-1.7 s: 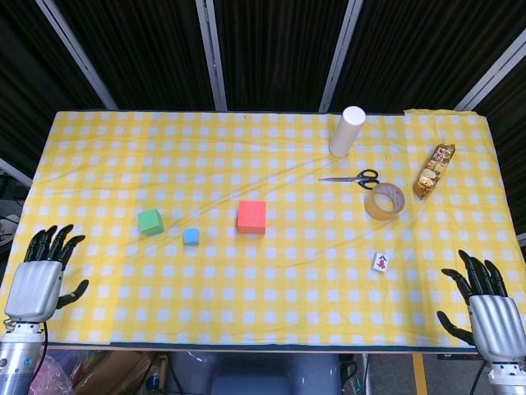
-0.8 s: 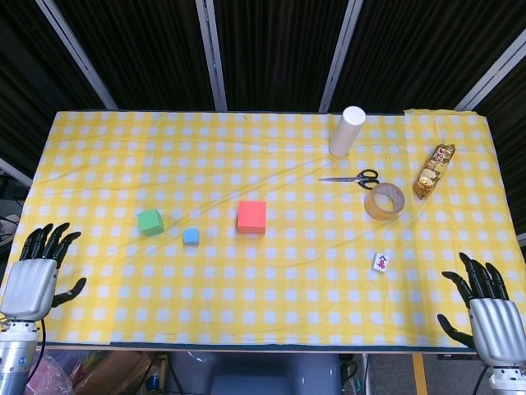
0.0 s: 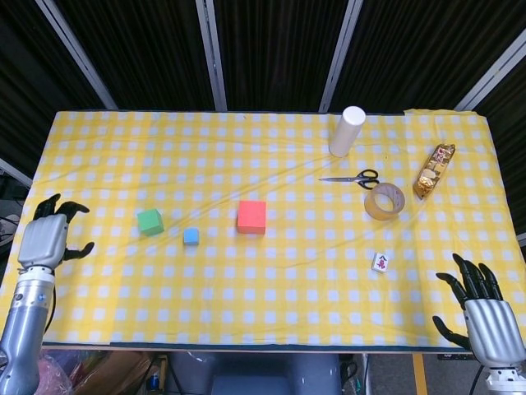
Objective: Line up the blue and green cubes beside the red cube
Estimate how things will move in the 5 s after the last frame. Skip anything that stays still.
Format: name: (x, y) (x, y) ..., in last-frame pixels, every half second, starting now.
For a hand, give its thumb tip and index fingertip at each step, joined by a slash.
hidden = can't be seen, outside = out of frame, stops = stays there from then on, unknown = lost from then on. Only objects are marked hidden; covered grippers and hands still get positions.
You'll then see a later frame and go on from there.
green cube: (150, 222) (150, 222) (150, 222) (150, 222) (150, 222) (150, 222) (150, 223) (157, 215) (182, 206) (206, 208) (216, 216)
left hand: (93, 244)/(89, 211) (118, 227)/(113, 198) (129, 233)/(124, 206) (143, 234)/(139, 207) (150, 234)/(147, 207) (153, 236)/(150, 209) (152, 235)/(149, 209) (158, 226)/(155, 200) (182, 217)/(180, 190) (205, 220)/(204, 192) (215, 227)/(216, 199)
right hand: (434, 317)/(436, 275) (441, 319)/(445, 276) (441, 318)/(445, 276) (438, 316)/(441, 274) (435, 314)/(438, 273) (436, 314)/(440, 272) (437, 316)/(442, 273) (438, 316)/(442, 274) (437, 315)/(441, 273) (440, 314)/(444, 272) (446, 313)/(451, 271)

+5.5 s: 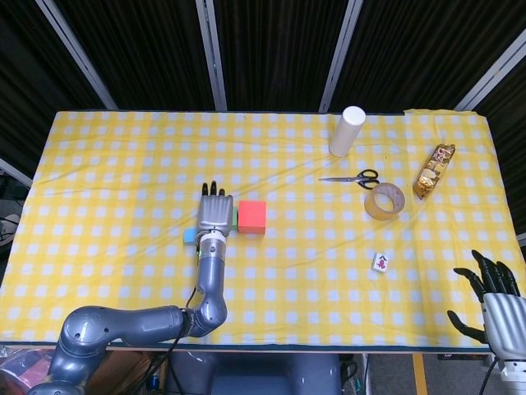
left hand: (227, 230)/(230, 203) (235, 229)/(239, 204) (235, 229)/(240, 203) (230, 228)/(235, 194) (206, 225)/(210, 191) (171, 231)/(175, 197) (181, 240)/(185, 207) (188, 245)/(191, 215) (191, 246)/(194, 220) stops
right hand: (449, 311)/(455, 270) (450, 311)/(455, 270) (450, 312)/(456, 270) (448, 312)/(453, 270) (445, 314)/(451, 272) (440, 314)/(444, 271) stops

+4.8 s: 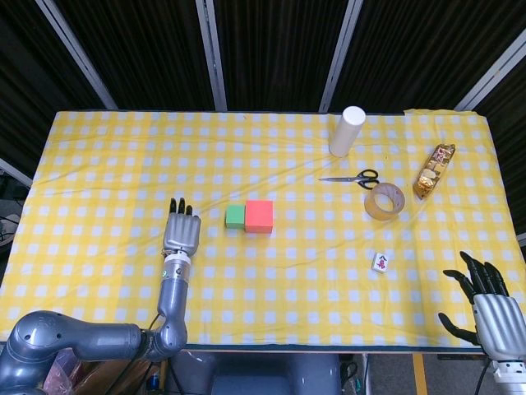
small blue cube: hidden hidden (196, 222) hidden hidden hidden hidden hidden hidden (225, 218) (225, 218)
left hand: (192, 245)/(196, 224) (193, 244)/(197, 222) (197, 232)/(199, 208) (206, 228)/(209, 204) (217, 228)/(219, 205) (224, 229)/(228, 207) (225, 228)/(229, 207) (226, 228)/(230, 203) (225, 228)/(229, 195) (164, 227)/(170, 189) (102, 261)/(107, 221)
right hand: (440, 314)/(444, 272) (439, 315)/(443, 272) (440, 315)/(443, 272) (440, 314)/(444, 272) (442, 314)/(447, 272) (445, 313)/(450, 271) (445, 313)/(450, 271) (445, 314)/(450, 272) (445, 314)/(450, 272) (439, 318)/(442, 276) (431, 319)/(434, 276)

